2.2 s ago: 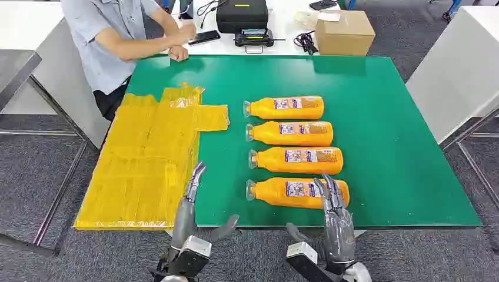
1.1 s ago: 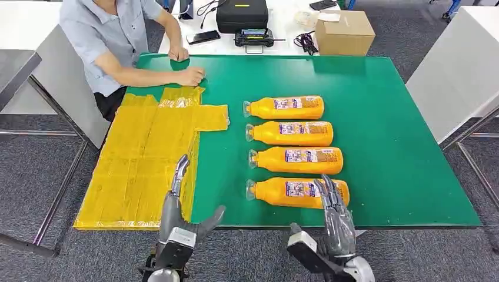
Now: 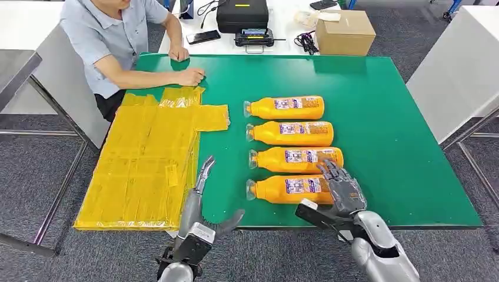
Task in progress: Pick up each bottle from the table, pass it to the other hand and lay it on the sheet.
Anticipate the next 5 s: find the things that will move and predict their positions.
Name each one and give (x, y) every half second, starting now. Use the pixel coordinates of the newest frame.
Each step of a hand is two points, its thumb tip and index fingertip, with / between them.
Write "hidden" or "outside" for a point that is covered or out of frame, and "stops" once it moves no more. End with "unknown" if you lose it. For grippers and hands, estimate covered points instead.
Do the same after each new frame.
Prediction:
left robot hand: (242, 210)/(213, 157) (245, 212)/(216, 159) (245, 212)/(216, 159) (244, 211)/(216, 159) (244, 211)/(216, 159) (246, 210)/(218, 158) (248, 211)/(220, 158) (248, 210)/(219, 158) (244, 207)/(212, 157) (238, 204)/(202, 156) (231, 202)/(201, 160)
right robot hand: (306, 209)/(318, 165) (300, 213)/(309, 174) (301, 212)/(307, 175) (307, 209)/(310, 175) (309, 210)/(313, 175) (310, 213)/(310, 178) (315, 214)/(314, 181) (323, 215)/(322, 184) (325, 218)/(324, 187) (323, 219)/(319, 188) (315, 212)/(314, 180)

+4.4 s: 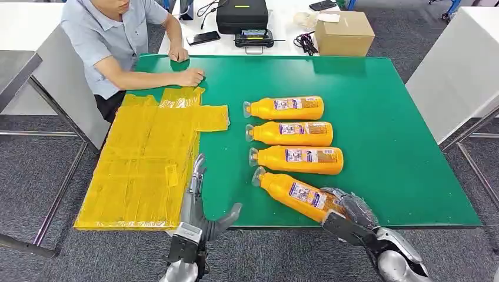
orange detergent bottle: (302, 197) (296, 187) (289, 177) (282, 167) (266, 174) (249, 180) (240, 182) (237, 181) stops
left robot hand: (239, 204)/(203, 155) (233, 203)/(201, 159) (226, 201)/(199, 164) (219, 199)/(197, 168) (220, 197)/(202, 161) (220, 195)/(207, 154) (222, 193)/(212, 151) (224, 192)/(216, 151) (227, 191)/(221, 150) (229, 191)/(226, 153) (232, 193)/(229, 156)
right robot hand: (324, 220)/(320, 189) (316, 214)/(315, 182) (308, 207)/(309, 174) (300, 200)/(303, 166) (288, 204)/(286, 168) (275, 207)/(270, 170) (269, 208)/(261, 171) (266, 207)/(259, 169) (264, 206)/(256, 168) (265, 207)/(256, 168) (269, 208)/(263, 166)

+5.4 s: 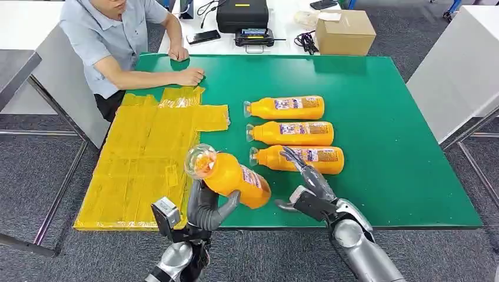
orange detergent bottle: (231, 177) (239, 184) (212, 176) (185, 168) (174, 163) (170, 157) stops
orange detergent bottle: (298, 159) (298, 159) (298, 159) (298, 159) (298, 159) (298, 159) (298, 159) (298, 159) (298, 159) (301, 161) (310, 173)
left robot hand: (237, 192)/(226, 155) (242, 211)/(260, 176) (221, 196)/(232, 165) (199, 181)/(204, 154) (195, 174)/(196, 147) (196, 171)/(196, 143) (197, 171)/(197, 143) (220, 188)/(218, 146) (231, 186)/(202, 139) (240, 197)/(210, 147) (241, 201)/(209, 151)
right robot hand: (276, 203)/(281, 152) (281, 204)/(278, 150) (273, 201)/(273, 149) (264, 198)/(267, 147) (261, 198)/(264, 148) (260, 199)/(263, 150) (263, 199)/(265, 150) (281, 192)/(289, 148) (302, 192)/(303, 152) (317, 196)/(318, 155) (319, 201)/(323, 161)
human hand on the left: (200, 71)/(204, 76) (200, 71)/(204, 76) (200, 71)/(204, 76) (200, 71)/(204, 76) (200, 71)/(204, 76) (200, 71)/(204, 76) (200, 71)/(204, 76) (200, 71)/(204, 76) (225, 108)/(231, 119) (252, 138)/(257, 149) (250, 149)/(255, 160)

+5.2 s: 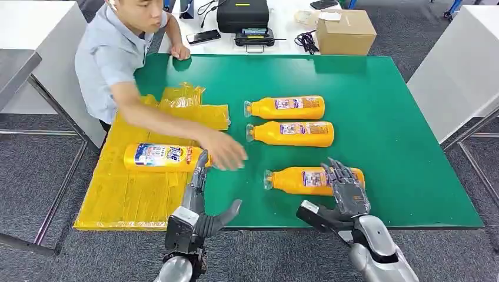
orange detergent bottle: (170, 157) (171, 125) (172, 93) (172, 86) stops
orange detergent bottle: (316, 181) (316, 180) (316, 179) (315, 178) (315, 173) (315, 170) (301, 172) (284, 175) (264, 165) (247, 170) (237, 174)
left robot hand: (239, 201)/(207, 152) (239, 202)/(207, 153) (239, 203)/(207, 153) (245, 204)/(214, 152) (250, 206)/(220, 152) (251, 206)/(221, 153) (243, 199)/(214, 154) (232, 189)/(204, 155) (243, 190)/(223, 157) (245, 188)/(220, 158) (243, 183)/(217, 146)
right robot hand: (316, 204)/(323, 164) (319, 201)/(330, 162) (323, 198)/(336, 159) (313, 192)/(323, 155) (310, 189)/(318, 158) (313, 186)/(320, 158) (303, 190)/(307, 161) (289, 196)/(290, 164) (268, 190)/(273, 155) (255, 195)/(257, 159) (248, 200)/(247, 165)
human hand on the left: (241, 149)/(246, 159) (210, 111)/(215, 119) (179, 73)/(184, 80) (196, 55)/(201, 59) (202, 58)/(207, 62) (202, 58)/(207, 62) (200, 55)/(205, 60) stops

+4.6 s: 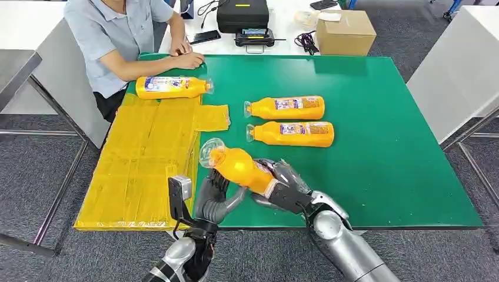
orange detergent bottle: (245, 171) (235, 175) (236, 173) (237, 174) (235, 174) (235, 172) (234, 171) (232, 170) (213, 164) (180, 164) (159, 167)
left robot hand: (246, 187)/(220, 158) (242, 182)/(216, 143) (241, 176)/(218, 142) (242, 178)/(221, 143) (241, 175)/(225, 146) (239, 173)/(230, 149) (238, 172)/(231, 149) (240, 174)/(229, 147) (229, 182)/(225, 148) (204, 185)/(207, 153) (187, 184)/(191, 157)
right robot hand: (253, 196)/(254, 160) (246, 201)/(246, 167) (246, 199)/(248, 165) (248, 200)/(250, 167) (246, 199)/(249, 166) (246, 197)/(249, 164) (243, 198)/(244, 155) (249, 196)/(251, 148) (260, 197)/(266, 147) (267, 197)/(277, 148) (270, 196)/(282, 147)
human hand on the right: (171, 51)/(177, 55) (172, 51)/(179, 56) (175, 53)/(188, 60) stops

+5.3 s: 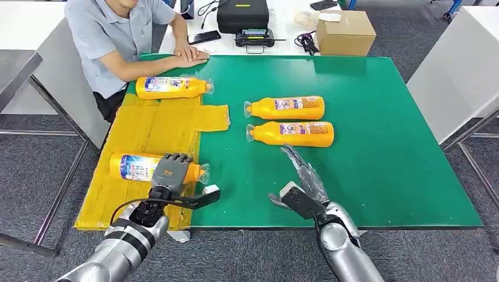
orange detergent bottle: (157, 167) (160, 159) (161, 156) (161, 157) (161, 157) (161, 156) (160, 145) (158, 113) stops
orange detergent bottle: (292, 133) (292, 133) (292, 133) (293, 134) (296, 144) (305, 182) (304, 179) (304, 178) (303, 176) (305, 174) (311, 167)
left robot hand: (187, 184)/(192, 157) (192, 180)/(198, 145) (195, 180)/(202, 143) (207, 183)/(196, 142) (223, 187)/(184, 141) (225, 192)/(183, 143) (230, 197)/(189, 145) (235, 198)/(195, 144) (237, 198)/(198, 143) (241, 199)/(203, 144) (242, 199)/(206, 145)
right robot hand: (269, 196)/(281, 146) (269, 194)/(281, 146) (270, 193)/(282, 145) (286, 188)/(308, 146) (309, 182)/(343, 146) (323, 189)/(342, 148) (315, 194)/(330, 155) (309, 193)/(324, 155) (306, 190)/(317, 153) (307, 187)/(317, 153) (312, 183)/(322, 156)
human hand on the left: (198, 52)/(209, 55) (198, 52)/(209, 55) (199, 51)/(209, 55) (225, 84)/(231, 91) (260, 134)/(261, 148) (250, 158)/(248, 176) (183, 138)/(178, 152) (188, 91)/(186, 100) (203, 53)/(207, 59) stops
human hand on the right: (175, 54)/(186, 61) (175, 54)/(186, 61) (172, 50)/(180, 56) (170, 50)/(175, 56) (170, 53)/(176, 60) (170, 55)/(176, 62) (170, 55)/(175, 62) stops

